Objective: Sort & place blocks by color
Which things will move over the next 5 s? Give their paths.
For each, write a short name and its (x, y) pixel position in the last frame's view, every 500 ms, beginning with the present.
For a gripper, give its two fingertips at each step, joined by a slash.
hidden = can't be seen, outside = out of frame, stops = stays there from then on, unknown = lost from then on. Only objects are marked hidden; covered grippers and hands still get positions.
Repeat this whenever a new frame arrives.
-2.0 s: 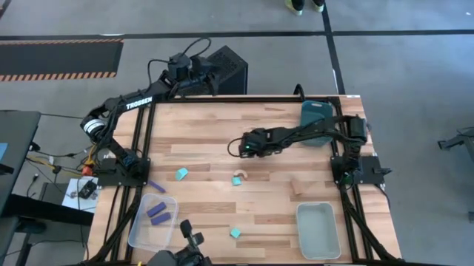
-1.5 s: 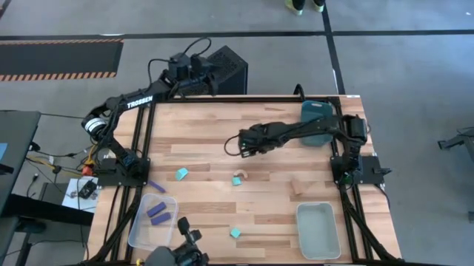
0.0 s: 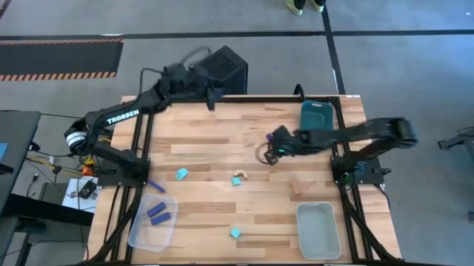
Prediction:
purple rectangular block: (271, 140) (266, 156) (258, 163) (254, 160) (253, 160) hidden hidden hidden (159, 230) stops
robot's left gripper: (229, 86)/(232, 91) (249, 135)/(250, 145) (256, 151)/(259, 160) (256, 160)/(257, 164) (234, 168)/(234, 169) (179, 202)/(178, 204) (163, 216)/(162, 217) (163, 216)/(162, 220) (164, 212)/(164, 219) (152, 198)/(153, 202) (151, 188)/(153, 192)
robot's right gripper: (272, 148)/(273, 146) (265, 166)/(266, 164) (257, 171)/(257, 169) (254, 167)/(254, 165) (248, 169)/(250, 162) (216, 179)/(219, 176) (191, 186)/(195, 183) (190, 189)/(193, 186) (177, 192)/(180, 188) (168, 178)/(171, 174) (170, 178)/(172, 173)

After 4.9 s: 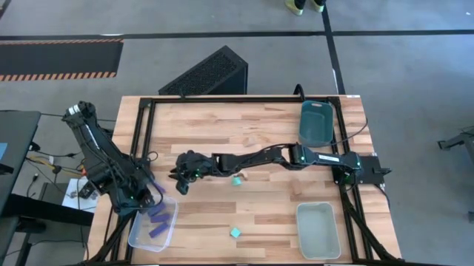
purple rectangular block: (159, 230) (159, 230) (159, 230) (159, 230) (159, 230) (172, 208) (173, 211) (173, 214) stops
purple rectangular block: (156, 209) (156, 209) (156, 209) (156, 209) (156, 209) (161, 193) (161, 196) (161, 199) stops
purple rectangular block: (161, 219) (161, 219) (161, 219) (161, 219) (161, 219) (170, 197) (171, 200) (171, 203) stops
clear plastic container: (153, 222) (153, 222) (153, 222) (153, 222) (153, 222) (161, 203) (161, 208) (161, 214) (161, 219) stops
robot's left gripper: (150, 192)/(152, 196) (156, 176)/(158, 180) (159, 172)/(160, 180) (160, 177)/(159, 185) (159, 181)/(158, 189) (173, 165)/(174, 173) (172, 156)/(174, 164) (171, 181)/(172, 189) (160, 171)/(163, 178) (164, 168)/(167, 180) (163, 173)/(166, 182)
robot's right gripper: (168, 177)/(170, 172) (181, 172)/(183, 167) (213, 163)/(215, 159) (243, 157)/(245, 154) (243, 159)/(246, 156) (243, 158)/(245, 155) (242, 158)/(244, 155) (241, 159)/(243, 156) (241, 152)/(243, 149) stops

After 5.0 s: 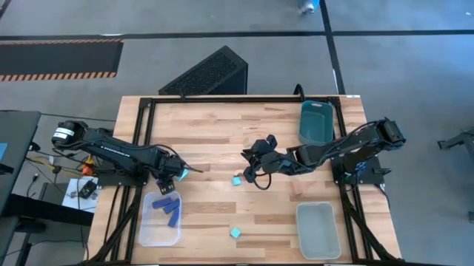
purple rectangular block: (174, 217) (171, 210) (170, 208) stops
clear plastic container: (161, 219) (159, 211) stops
robot's left gripper: (163, 173)/(166, 182) (169, 170)/(171, 172) (172, 165)/(174, 168) (181, 182)/(182, 186) (158, 194)/(163, 199) (149, 202)/(158, 206) (163, 191)/(171, 197) (175, 160)/(182, 168) (176, 163)/(182, 170) (174, 165)/(183, 173) (177, 168)/(182, 174)
robot's right gripper: (240, 154)/(243, 151) (240, 154)/(242, 151) (238, 155)/(240, 152) (238, 156)/(240, 153) (237, 153)/(240, 150) (238, 155)/(240, 152) (235, 152)/(237, 150) (229, 153)/(230, 150) (230, 162)/(231, 159) (230, 164)/(232, 161) (230, 170)/(232, 167)

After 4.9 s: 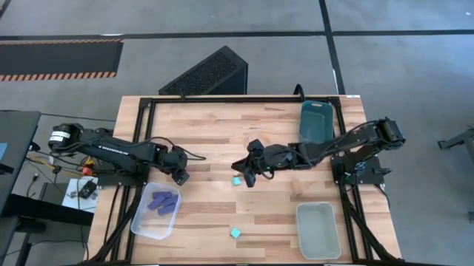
teal triangular block: hidden hidden (208, 165) (233, 153) (249, 139) (251, 127) (252, 124) (252, 121) hidden hidden (307, 132)
robot's left gripper: (178, 168)/(184, 174) (184, 170)/(187, 173) (212, 163)/(212, 168) (235, 138)/(236, 145) (252, 139)/(252, 145) (256, 124)/(256, 130) (256, 117)/(257, 123) (256, 116)/(257, 124) (249, 109)/(252, 119) (243, 112)/(246, 119) (240, 108)/(243, 115)
robot's right gripper: (231, 168)/(232, 165) (233, 166)/(235, 164) (241, 155)/(244, 152) (251, 139)/(257, 135) (250, 136)/(254, 133) (250, 125)/(255, 123) (251, 120)/(254, 119) (251, 120)/(253, 120) (265, 118)/(268, 117) (309, 120)/(313, 120) (309, 128)/(317, 127)

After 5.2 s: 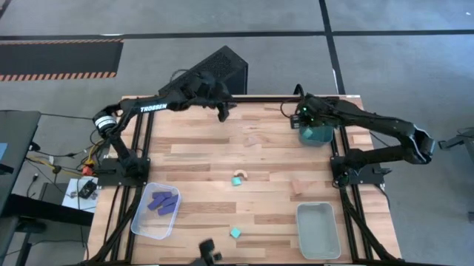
teal cube: (235, 233) (235, 233) (235, 233) (235, 233) (235, 233) (235, 233) (235, 233) (235, 233) (235, 233) (244, 205) (254, 177)
robot's left gripper: (233, 98)/(236, 105) (229, 84)/(232, 89) (232, 95)/(234, 100) (245, 112)/(247, 118) (236, 151)/(239, 158) (232, 186)/(234, 194) (235, 222)/(232, 232) (238, 226)/(233, 240) (238, 228)/(236, 233) (251, 188)/(251, 194) (259, 165)/(259, 172)
robot's right gripper: (298, 121)/(306, 120) (294, 155)/(297, 153) (305, 135)/(308, 134) (305, 137)/(307, 136) (295, 160)/(296, 158) (286, 178)/(286, 176) (283, 183)/(283, 177) (279, 193)/(279, 181) (276, 193)/(276, 182) (272, 182)/(275, 178) (261, 168)/(264, 167)

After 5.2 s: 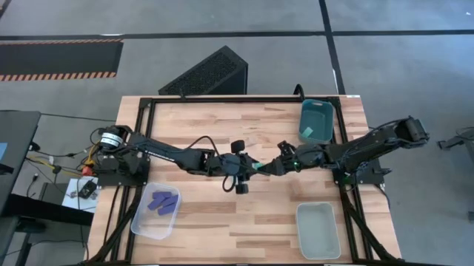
teal cube: (258, 166) (255, 166) (255, 160) (255, 157) (256, 156) (260, 147) (264, 138) (284, 123) hidden hidden hidden
robot's left gripper: (259, 164)/(259, 170) (256, 164)/(256, 171) (258, 156)/(258, 163) (257, 154)/(258, 160) (260, 152)/(260, 158) (259, 147)/(260, 154) (246, 140)/(252, 150) (240, 143)/(245, 152) (240, 144)/(245, 153) (235, 150)/(238, 159) (240, 160)/(240, 171)
robot's right gripper: (257, 169)/(260, 168) (255, 166)/(257, 165) (253, 158)/(255, 158) (253, 154)/(254, 154) (253, 156)/(255, 156) (253, 153)/(254, 153) (258, 136)/(260, 136) (280, 122)/(283, 122) (307, 124)/(313, 125) (305, 126)/(316, 126) (287, 124)/(295, 122)

